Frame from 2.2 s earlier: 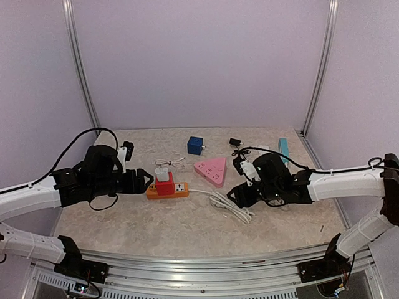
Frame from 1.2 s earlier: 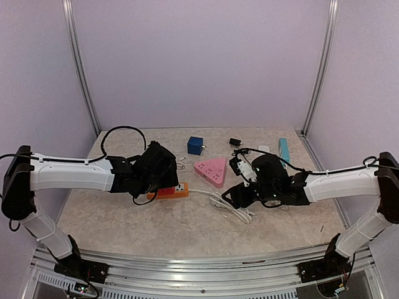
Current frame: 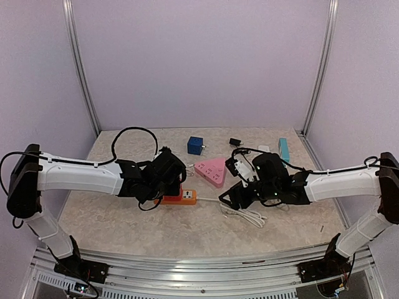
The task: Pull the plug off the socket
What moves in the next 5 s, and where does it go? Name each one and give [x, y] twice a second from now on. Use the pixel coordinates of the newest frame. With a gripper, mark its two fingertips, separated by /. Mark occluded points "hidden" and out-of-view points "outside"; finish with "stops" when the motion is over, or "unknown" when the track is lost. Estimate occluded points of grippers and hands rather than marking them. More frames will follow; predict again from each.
red cube socket adapter: [173, 191] [183, 197] [186, 198] [185, 199] [184, 200] [183, 200] [182, 199] [181, 198] [181, 197] [180, 194] [180, 192]
orange power strip: [175, 197] [185, 205] [188, 207] [187, 208] [186, 208] [185, 208] [184, 207] [183, 206] [182, 206] [181, 203] [180, 201]
robot's left gripper: [165, 181]/[177, 182] [176, 187]/[188, 189] [178, 188]/[189, 191] [177, 189]/[188, 192] [174, 189]/[185, 193] [175, 189]/[185, 193] [173, 189]/[184, 193] [174, 168]/[184, 172] [148, 151]/[158, 151] [156, 153]/[165, 152] [162, 163]/[170, 161]
robot's right gripper: [220, 198]/[231, 189] [211, 205]/[219, 194] [202, 206]/[209, 195] [197, 212]/[204, 202] [192, 212]/[200, 200] [196, 217]/[203, 206] [195, 217]/[200, 208] [194, 217]/[200, 207] [194, 216]/[200, 207] [192, 213]/[198, 204] [190, 213]/[197, 204]

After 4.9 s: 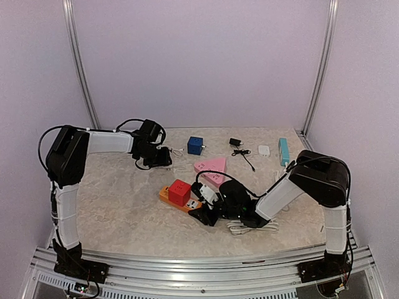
red cube socket adapter: [180, 192] [180, 192] [180, 192] [180, 192] [180, 192] [180, 193] [179, 193] [176, 191] [176, 182] [170, 169] [163, 168]
robot's left gripper: [162, 164]/[170, 163] [158, 163]/[171, 161] [154, 159]/[171, 158] [161, 180]/[182, 187] [168, 186]/[190, 195] [171, 191]/[187, 197] [170, 191]/[185, 197] [168, 191]/[183, 197] [168, 187]/[183, 193] [159, 170]/[173, 173] [152, 170]/[165, 170]

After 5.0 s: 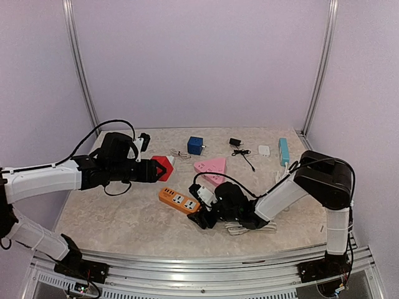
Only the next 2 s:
red cube socket adapter: [161, 168] [178, 166] [185, 174] [186, 178] [181, 178]
robot's left gripper: [151, 170]/[165, 170] [169, 168]/[181, 167] [181, 179]/[192, 176] [179, 181]/[191, 177] [169, 177]/[184, 171]
robot's right gripper: [188, 216]/[199, 204] [197, 192]/[209, 180] [209, 189]/[222, 179] stops

